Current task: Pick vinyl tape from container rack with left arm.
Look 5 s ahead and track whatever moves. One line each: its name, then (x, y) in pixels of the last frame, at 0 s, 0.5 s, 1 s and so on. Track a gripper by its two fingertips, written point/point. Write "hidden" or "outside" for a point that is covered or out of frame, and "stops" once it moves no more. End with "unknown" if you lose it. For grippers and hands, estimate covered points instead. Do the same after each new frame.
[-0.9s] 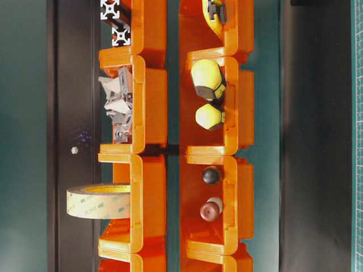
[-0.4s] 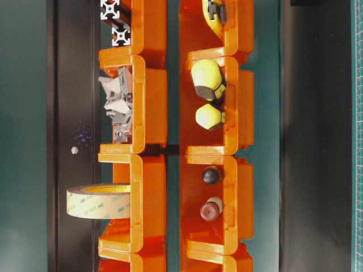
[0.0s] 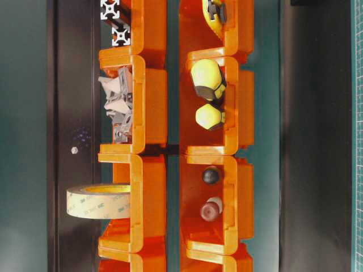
red vinyl tape roll: (118, 269) (118, 269) (118, 269) (118, 269) (105, 268) (42, 262) (6, 246) (215, 226) (302, 201) (335, 181) hidden
black robot gripper: outside outside outside outside outside (26, 268)/(31, 271) outside (265, 231)/(286, 252) (303, 209)/(325, 227) (319, 193)/(339, 208) (224, 218)/(235, 227)

